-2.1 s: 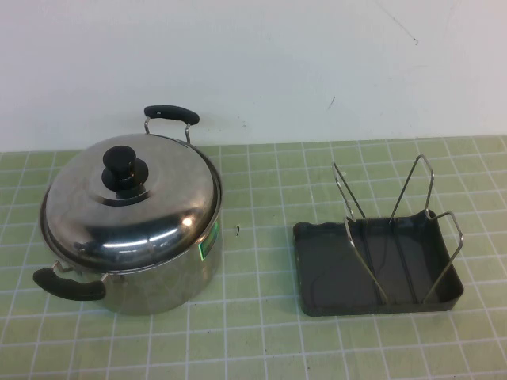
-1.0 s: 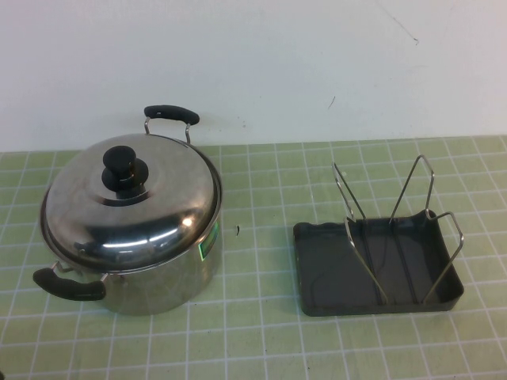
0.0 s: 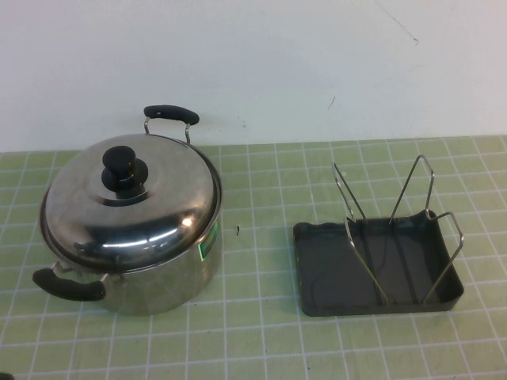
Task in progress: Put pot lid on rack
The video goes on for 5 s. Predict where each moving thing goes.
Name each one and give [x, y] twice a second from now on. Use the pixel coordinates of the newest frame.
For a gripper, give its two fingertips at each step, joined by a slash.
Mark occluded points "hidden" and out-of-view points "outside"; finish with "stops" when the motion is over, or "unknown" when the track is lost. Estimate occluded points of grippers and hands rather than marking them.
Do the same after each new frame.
steel pot lid with black knob: [132, 201] [132, 201] [132, 201] [132, 201] [156, 159] [209, 213] [234, 206] [259, 219] [262, 207] [270, 183] [306, 146]
robot's left gripper: outside [25, 184]/[72, 192] [102, 134]/[143, 141] [128, 142]/[153, 144] [129, 79]/[153, 83] [199, 123]/[218, 136] [200, 124]/[214, 125] [238, 139]/[254, 142] [237, 127]/[253, 130] [240, 123]/[254, 124] [206, 114]/[230, 113]
robot's right gripper: outside outside outside outside outside outside outside [431, 226]/[439, 239] [346, 198]/[352, 218] [281, 163]/[284, 168] [294, 144]/[297, 144]

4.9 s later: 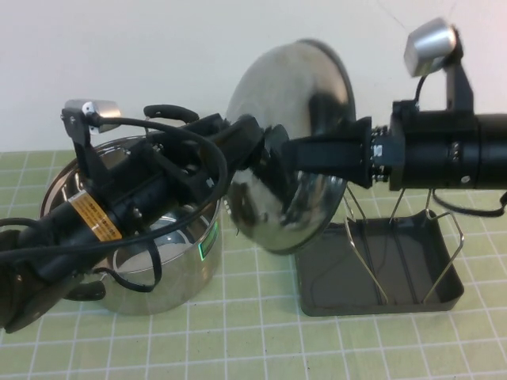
steel pot lid with black knob: [290, 147] [372, 143] [388, 183] [392, 206] stops
robot's left gripper: [225, 120]/[249, 121] [101, 122]/[106, 121] [118, 167]/[118, 167] [108, 165]/[108, 165] outside outside outside [43, 319]/[44, 320] [57, 330]/[58, 330] [57, 330]/[58, 330] [35, 320]/[35, 320]
robot's right gripper: [285, 152]/[287, 153] [374, 174]/[379, 171] [361, 208]/[366, 205] [368, 200]/[381, 191] outside outside outside outside outside stops

